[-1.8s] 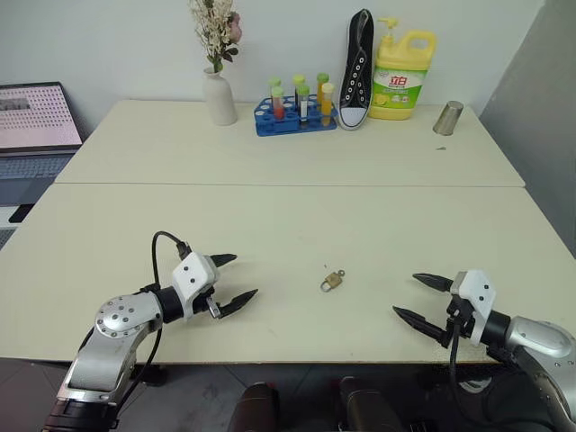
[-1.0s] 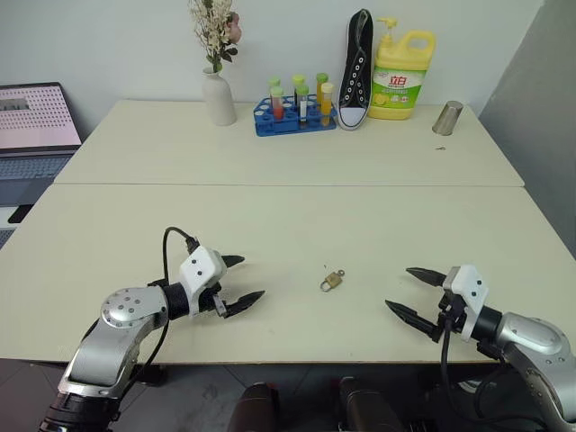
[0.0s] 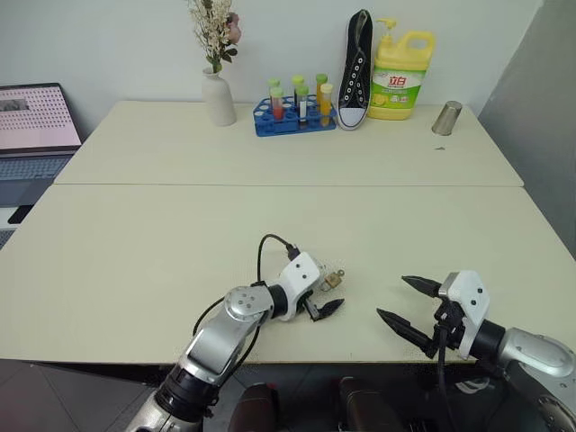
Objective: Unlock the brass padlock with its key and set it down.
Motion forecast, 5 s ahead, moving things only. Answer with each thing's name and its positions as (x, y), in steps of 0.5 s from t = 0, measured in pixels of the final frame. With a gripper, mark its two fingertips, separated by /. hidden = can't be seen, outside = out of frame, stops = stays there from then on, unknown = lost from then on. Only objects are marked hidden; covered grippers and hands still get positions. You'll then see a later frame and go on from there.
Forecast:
brass padlock: (331, 283) (331, 283) (326, 280) (324, 250) (313, 261) (314, 265) (318, 266) (320, 267) (319, 271) (318, 274) (317, 276)
small silver key: (340, 274) (340, 274) (336, 274) (340, 247) (329, 261) (330, 265) (333, 267) (335, 269) (334, 272) (332, 276) (332, 278)
left gripper: (324, 267)/(345, 299) (327, 273)/(340, 286) (324, 274)/(333, 284) (328, 240)/(329, 257) (318, 251)/(315, 266) (319, 255)/(316, 270) (322, 256)/(319, 272) (323, 257)/(320, 274) (322, 261)/(319, 276) (322, 264)/(318, 279) (322, 267)/(317, 282)
right gripper: (401, 277)/(376, 309) (403, 274)/(376, 308) (402, 272)/(376, 305) (380, 256)/(357, 290) (346, 256)/(330, 290) (330, 259)/(320, 286) (329, 266)/(328, 270) (330, 268)/(330, 272) (336, 273)/(333, 285) (342, 278)/(335, 299) (347, 280)/(337, 312)

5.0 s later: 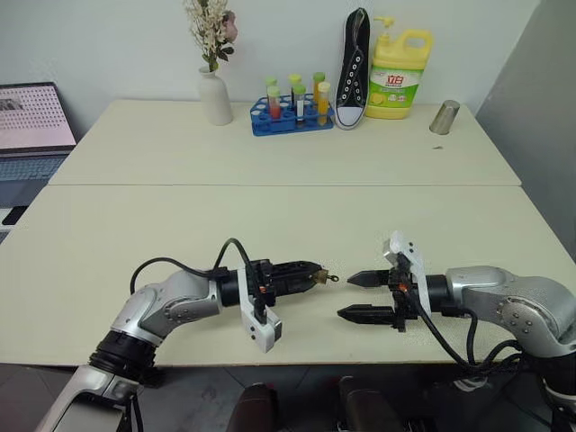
brass padlock: (317, 276) (319, 273) (320, 271) (317, 271) (321, 263) stops
left gripper: (322, 267)/(317, 282) (322, 263)/(317, 279) (324, 262)/(319, 278) (323, 262)/(319, 289) (313, 248)/(315, 273) (306, 241)/(309, 251) (314, 248)/(315, 252) (321, 265)/(322, 269) (323, 271)/(323, 275) (323, 263)/(323, 266) (319, 244)/(320, 247)
right gripper: (347, 280)/(337, 312) (328, 266)/(319, 292) (321, 264)/(316, 278) (319, 266)/(315, 274) (323, 259)/(320, 267) stops

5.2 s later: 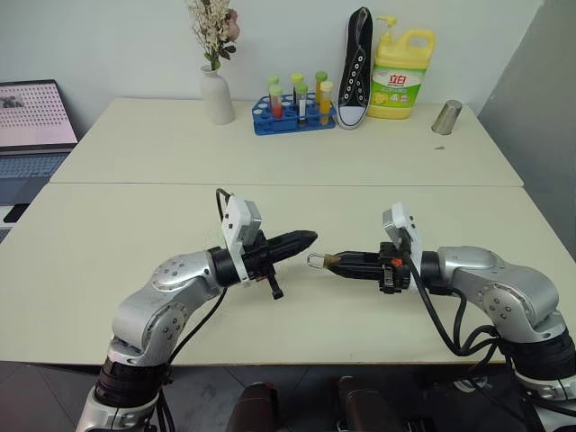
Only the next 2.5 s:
brass padlock: (324, 261) (324, 261) (324, 261) (326, 264) (329, 268) (331, 277)
left gripper: (317, 234)/(318, 237) (317, 248)/(317, 251) (323, 266)/(323, 269) (316, 268)/(317, 275) (305, 271)/(307, 282) (295, 268)/(299, 289)
right gripper: (327, 257)/(324, 266) (327, 258)/(324, 267) (327, 258)/(324, 267) (330, 262)/(327, 272) (333, 267)/(330, 276) (334, 277)/(331, 286)

